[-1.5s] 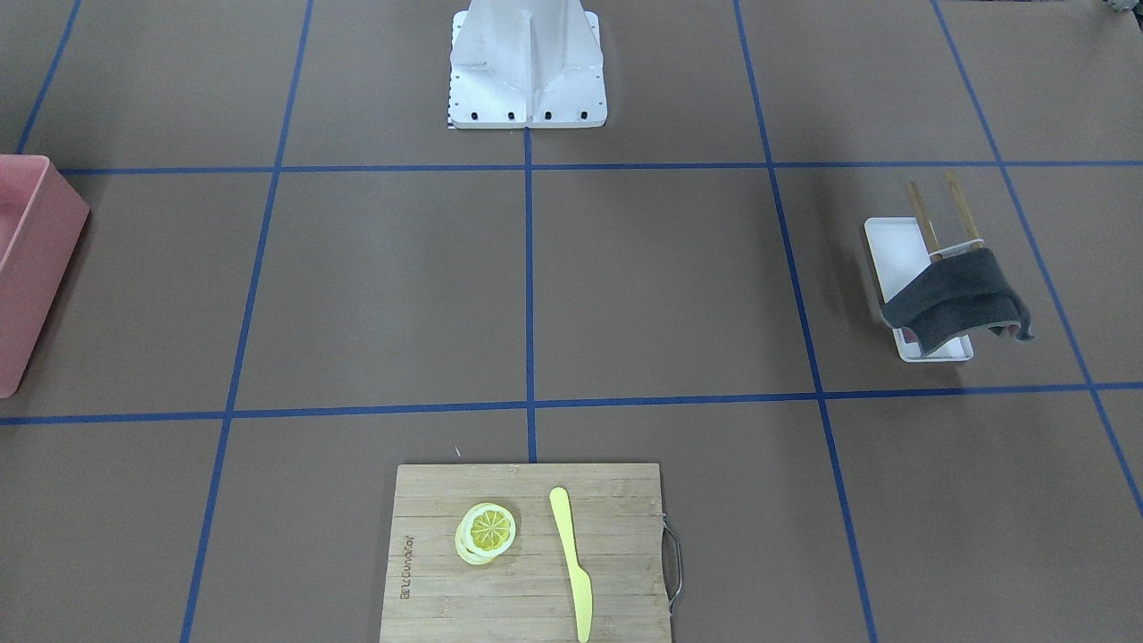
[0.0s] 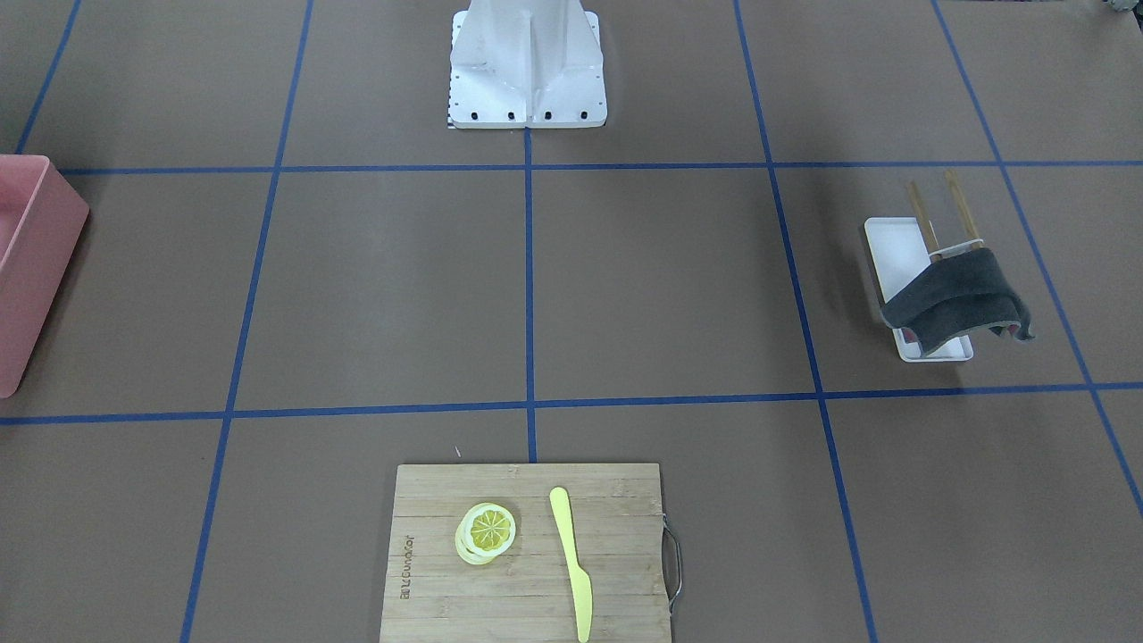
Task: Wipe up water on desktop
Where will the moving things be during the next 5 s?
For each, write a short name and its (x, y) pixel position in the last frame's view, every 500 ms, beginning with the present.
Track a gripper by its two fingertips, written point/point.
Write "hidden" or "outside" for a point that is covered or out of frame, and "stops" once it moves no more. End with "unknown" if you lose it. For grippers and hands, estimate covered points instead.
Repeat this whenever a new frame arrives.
robot's left gripper: outside outside outside outside outside outside outside (1109, 282)/(1059, 291) (1069, 300)/(1023, 309) (1042, 302)/(1001, 307) (1023, 305)/(1004, 308)

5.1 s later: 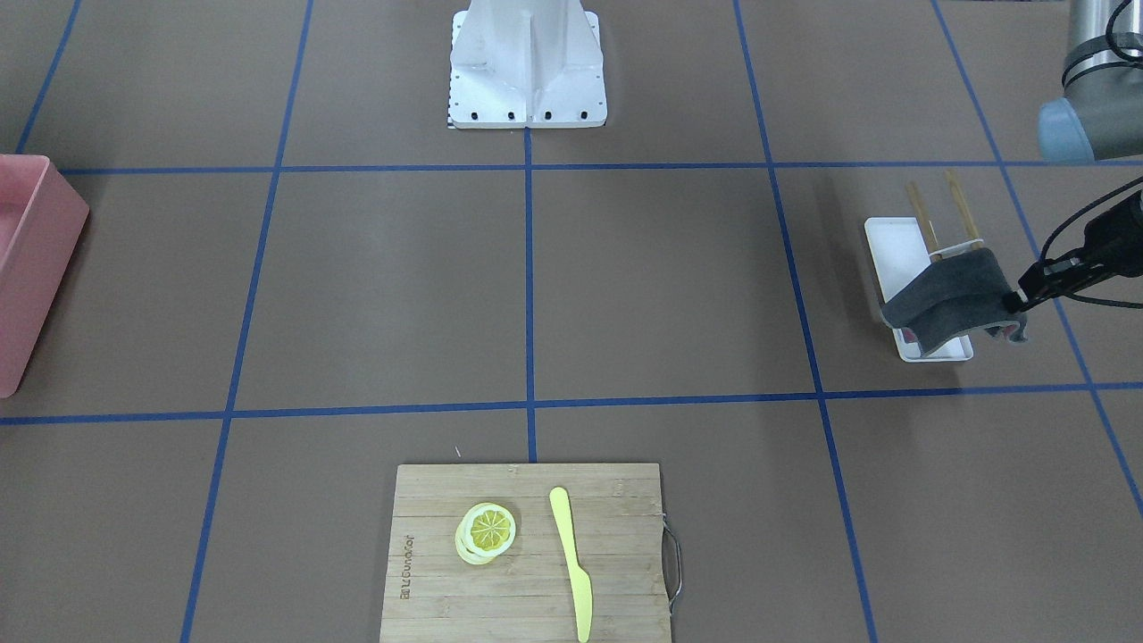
dark grey cloth: (955, 300) (955, 299) (955, 297) (955, 296) (955, 296) (954, 296) (955, 296) (964, 295) (977, 293) (964, 291) (884, 298)
robot's left gripper: (1015, 307)/(1009, 308) (1014, 302)/(1013, 303) (1022, 294)/(996, 297) (1022, 294)/(994, 296) (1021, 295)/(995, 298) (1016, 296)/(991, 298) (1001, 296)/(997, 297) (1002, 294)/(999, 294) (1034, 286)/(1032, 286) (1063, 274)/(1061, 274) (1027, 278)/(1026, 279)

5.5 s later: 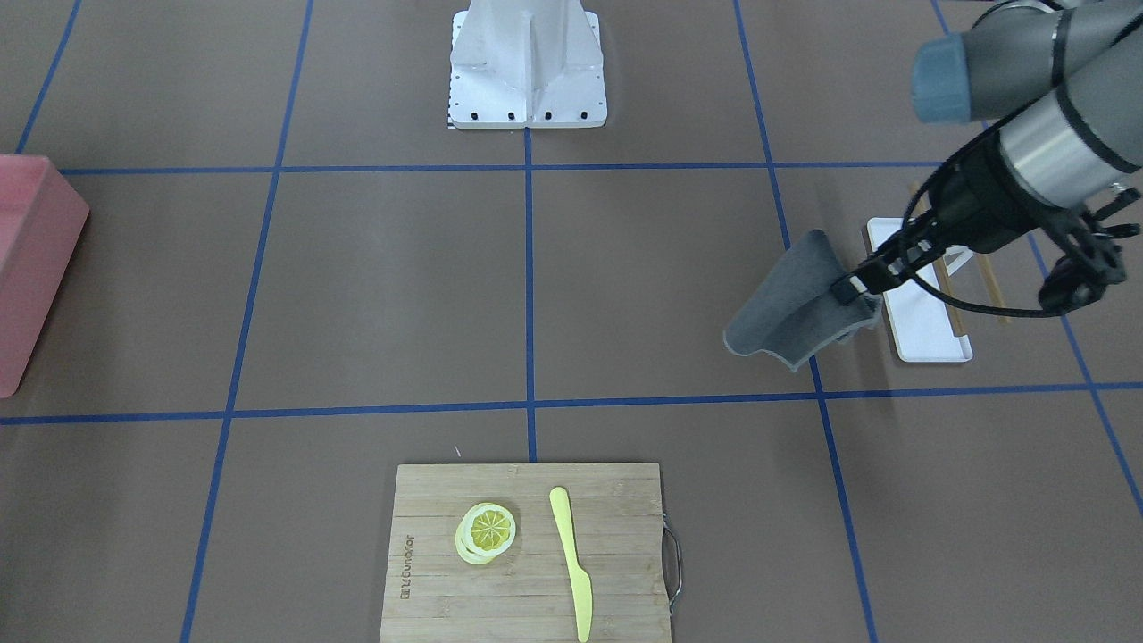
dark grey cloth: (802, 305) (678, 299) (590, 286) (525, 268) (469, 253) (463, 250) (457, 247) (451, 247) (446, 263) (418, 273) (302, 299)
robot's left gripper: (847, 293)/(845, 295) (704, 287)/(702, 289) (605, 275)/(602, 277) (517, 246)/(514, 248) (468, 224)/(465, 226) (460, 219)/(456, 221) (451, 217)/(447, 219) (452, 220)/(447, 222) (476, 235)/(434, 250) (549, 256)/(486, 275) (663, 258)/(601, 278)
robot's right gripper: outside (91, 268)/(15, 321) (237, 234)/(171, 298) (393, 215)/(336, 275) (441, 208)/(388, 264) (456, 202)/(408, 255) (456, 208)/(420, 249) (444, 228)/(438, 235) (440, 227)/(439, 229) (396, 238)/(394, 239) (251, 269)/(249, 270)

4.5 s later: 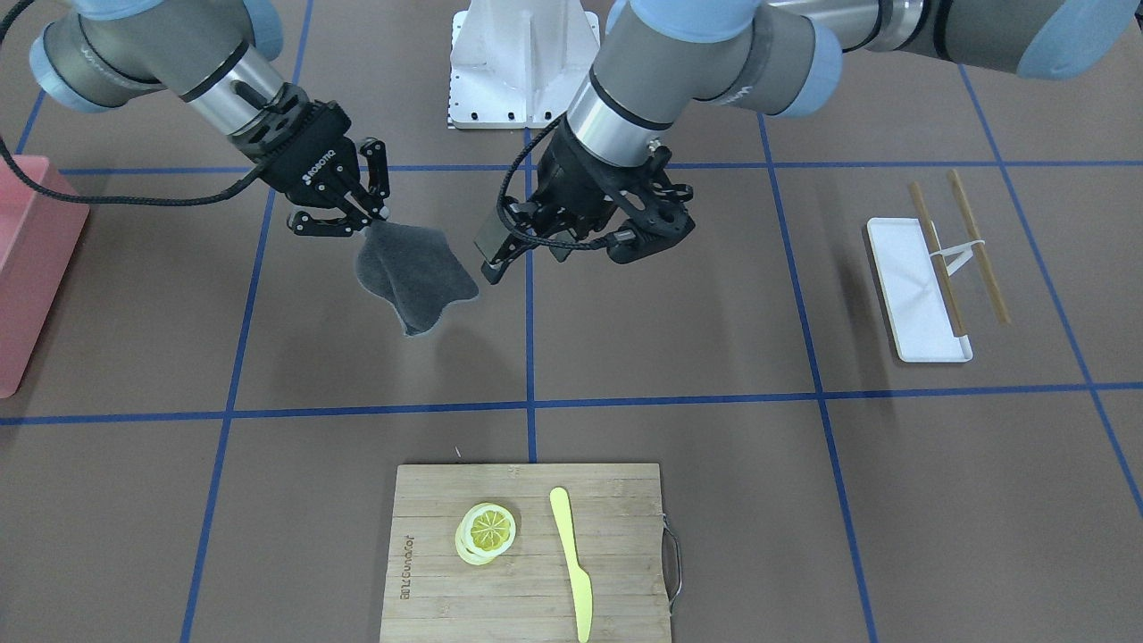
dark grey cloth: (413, 273) (291, 302) (169, 330) (97, 347) (178, 326) (259, 305) (331, 275) (374, 260) (376, 271) (363, 290) (331, 318)
robot's left gripper: (559, 259)/(497, 278) (675, 258)/(613, 278) (799, 261)/(743, 284) (879, 252)/(823, 276) (901, 253)/(846, 278) (908, 257)/(853, 283) stops
robot's right gripper: (386, 239)/(385, 240) (236, 273)/(234, 274) (104, 304)/(102, 305) (92, 307)/(90, 308) (194, 290)/(193, 291) (287, 268)/(286, 269) (358, 237)/(357, 238) (424, 199)/(423, 200) (418, 224)/(417, 224) (366, 292)/(364, 293) (300, 344)/(299, 344)

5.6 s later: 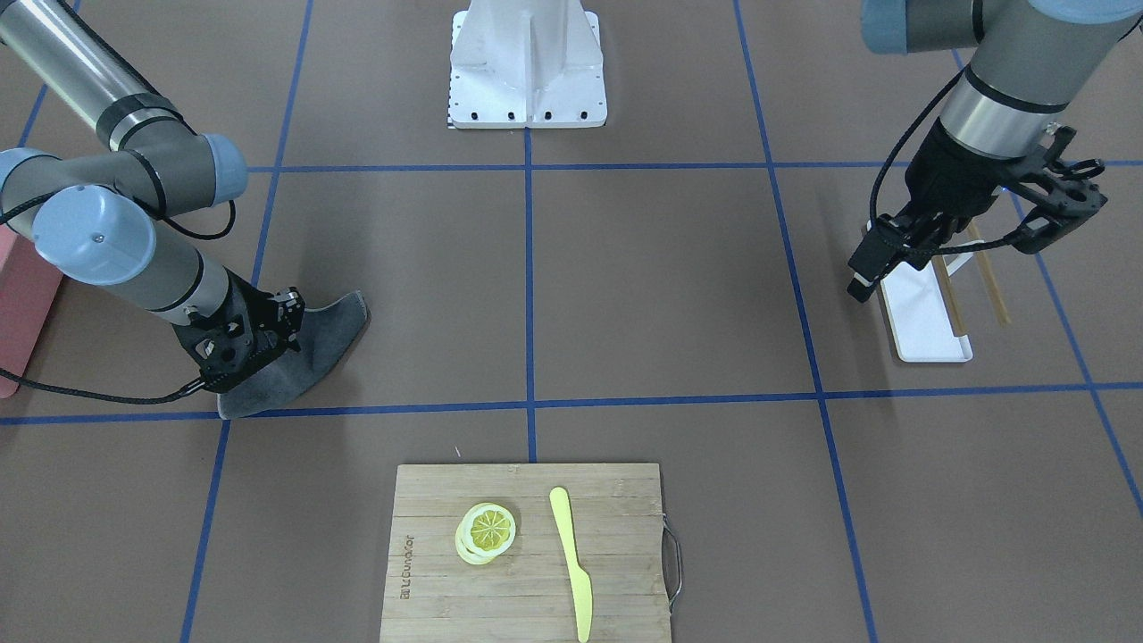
dark grey cloth: (291, 355) (325, 310) (358, 265) (392, 219) (346, 246) (298, 301) (225, 325) (127, 314) (57, 274) (4, 236) hidden
robot's left gripper: (910, 268)/(857, 296) (912, 271)/(859, 300) (917, 274)/(864, 304) (918, 275)/(865, 305) (915, 275)/(862, 305) (914, 275)/(862, 304) (916, 275)/(863, 305) (935, 282)/(883, 313) (942, 290)/(890, 323) stops
robot's right gripper: (296, 345)/(295, 346) (358, 287)/(357, 288) (409, 208)/(408, 208) (409, 188)/(408, 189) (338, 240)/(337, 240) (264, 295)/(263, 295) (230, 314)/(229, 315) (103, 260)/(101, 261) outside outside outside

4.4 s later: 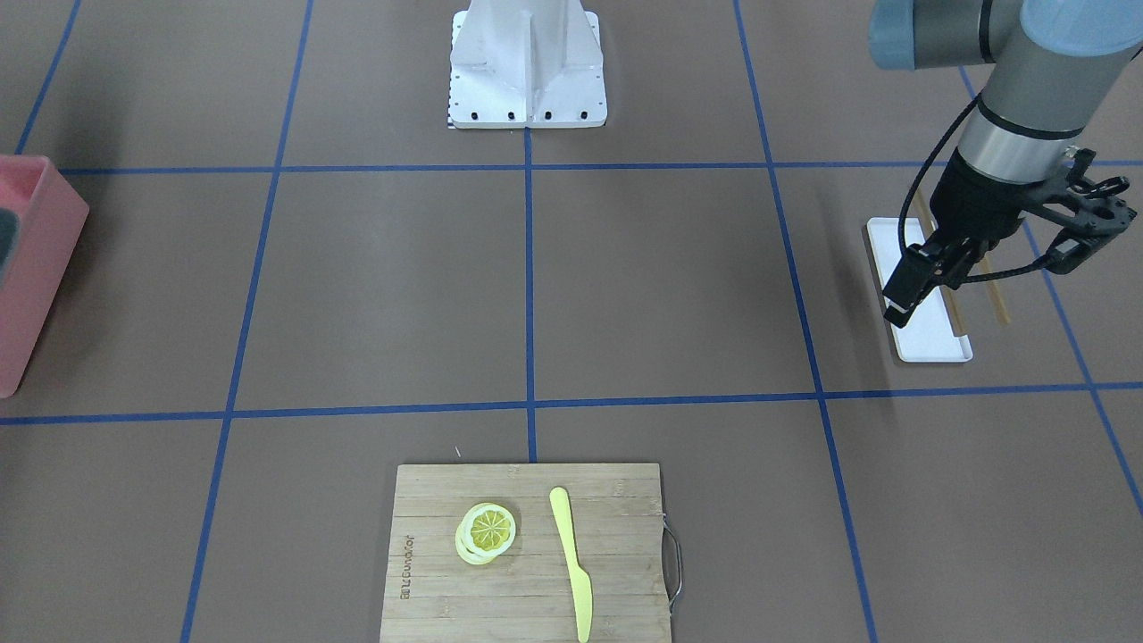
robot's left gripper: (946, 288)/(895, 322) (942, 287)/(890, 321) (941, 288)/(889, 322) (939, 288)/(888, 321) (969, 276)/(914, 307) outside/(1067, 282) outside outside outside stops

